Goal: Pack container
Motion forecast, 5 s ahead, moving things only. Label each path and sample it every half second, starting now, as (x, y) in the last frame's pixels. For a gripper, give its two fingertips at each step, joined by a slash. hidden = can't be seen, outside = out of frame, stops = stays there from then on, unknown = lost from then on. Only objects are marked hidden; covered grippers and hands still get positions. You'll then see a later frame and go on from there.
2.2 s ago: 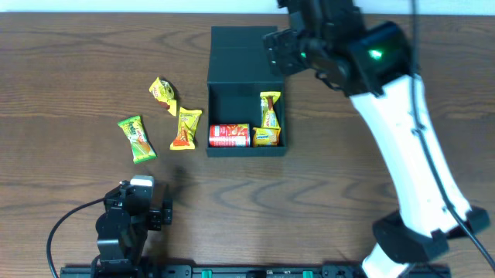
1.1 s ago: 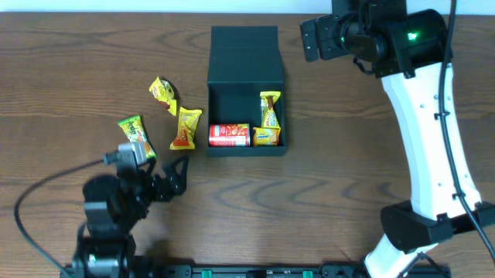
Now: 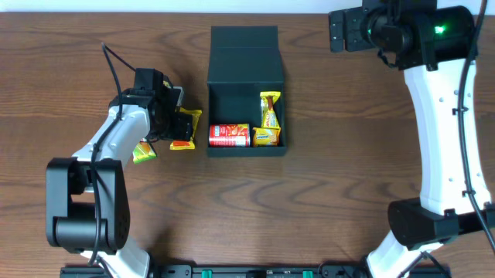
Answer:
yellow and orange snack packet: (186, 129) (185, 129) (184, 128) (184, 123) (183, 113) (222, 103) (246, 105) (252, 109) stops
robot's left gripper: (168, 130)/(192, 132) (175, 130)/(185, 131) (176, 128)/(185, 129) (184, 131)/(186, 131) (183, 120)/(184, 120) (229, 85)/(230, 85) (245, 107)/(246, 107) (254, 117)/(255, 117) (250, 117)/(263, 116) (228, 82)/(243, 81) (139, 94)/(156, 84)
robot's right gripper: (332, 28)/(381, 19) (332, 28)/(381, 20) (332, 28)/(381, 20) (332, 28)/(381, 20) (332, 28)/(381, 19) (336, 28)/(386, 20) (361, 27)/(411, 24) stops

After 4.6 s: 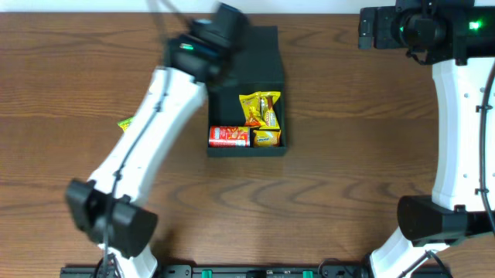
small crumpled yellow snack packet: hidden (163, 95) (163, 95) (163, 95) (164, 96) (165, 96) (166, 97) (166, 98) (166, 99) (180, 90) (220, 76)
robot's left gripper: (195, 75)/(211, 73) (146, 97)/(163, 86) (159, 107)/(175, 96) (157, 102)/(172, 91) (162, 100)/(172, 92) (161, 97)/(167, 92) (156, 110)/(166, 102) (164, 109)/(174, 100) (168, 107)/(170, 104) (171, 100)/(171, 100) (230, 89)/(231, 89)

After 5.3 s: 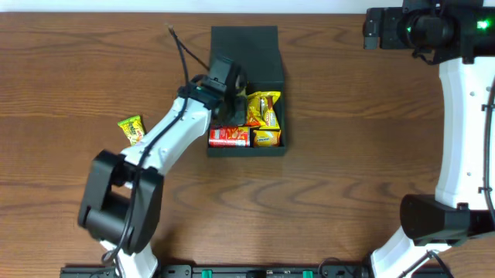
small crumpled yellow snack packet: (237, 99) (234, 107) hidden hidden hidden (232, 110) stops
robot's left gripper: (236, 115)/(236, 115) (230, 116)/(231, 116) (236, 119)/(237, 119) (242, 119)/(243, 119) (235, 116)/(247, 115) (231, 93)/(241, 93) (135, 114)/(144, 111) (124, 153)/(147, 142) (124, 147)/(150, 132) (134, 154)/(154, 143) (137, 152)/(150, 146)
robot's right gripper: (364, 28)/(412, 27) (364, 28)/(412, 27) (364, 28)/(412, 27) (364, 26)/(412, 25) (364, 26)/(412, 25) (364, 27)/(412, 26) (365, 26)/(412, 25) (380, 27)/(427, 29) (387, 30)/(432, 34) stops

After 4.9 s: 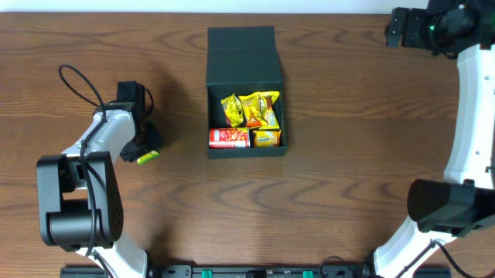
green snack packet: (140, 141) (136, 93) (186, 116) (180, 120) (179, 120) (179, 121) (179, 121) (179, 120) (185, 112) (214, 75) (224, 99)
robot's left gripper: (138, 154)/(150, 147) (136, 101)/(144, 98) (209, 84)/(219, 84) (173, 107)/(187, 103) (174, 131)/(191, 111) (175, 135)/(190, 113) (169, 130)/(181, 112) (175, 127)/(182, 117) (179, 112)/(181, 110) (219, 71)/(219, 71) (225, 98)/(225, 98)

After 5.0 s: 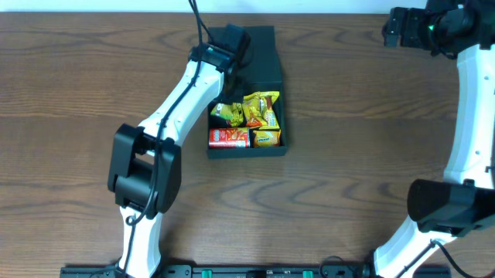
green snack packet: (224, 99) (225, 107) stops
robot's left gripper: (225, 98)/(225, 98) (223, 106)/(224, 106) (220, 107)/(220, 107) (219, 114)/(223, 114) (216, 100)/(231, 98) (199, 72)/(200, 72) (186, 73)/(187, 73) (197, 72)/(198, 72) (197, 70)/(198, 69) (201, 72)/(201, 72) (204, 68)/(205, 68)
robot's right gripper: (384, 29)/(428, 34) (384, 29)/(428, 34) (384, 30)/(428, 34) (384, 30)/(428, 34) (384, 30)/(428, 34) (386, 35)/(386, 35) (303, 57)/(303, 57) (281, 69)/(281, 69) (287, 66)/(287, 66) (283, 68)/(283, 68) (276, 72)/(276, 72)

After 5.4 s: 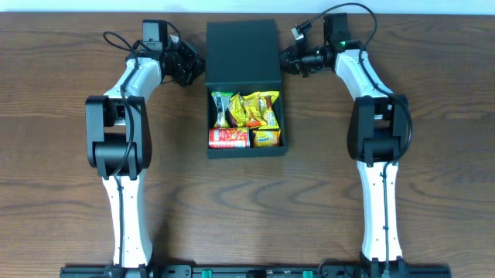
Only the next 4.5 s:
dark box with hinged lid: (244, 90) (244, 78) (244, 76) (245, 88) (245, 100) (245, 112) (245, 120) stops
robot's left gripper: (208, 64)/(209, 64) (212, 46)/(212, 46) (218, 39)/(218, 39) (222, 41)/(222, 41) (236, 46)/(236, 46) (238, 40)/(238, 40) (237, 30)/(237, 30) (215, 16)/(215, 16) outside outside
robot's right gripper: (270, 61)/(270, 61) (266, 52)/(266, 52) (266, 53)/(266, 53) (266, 40)/(266, 40) (277, 23)/(277, 23) (272, 26)/(272, 26) (271, 25)/(271, 25) (269, 11)/(269, 11) outside outside

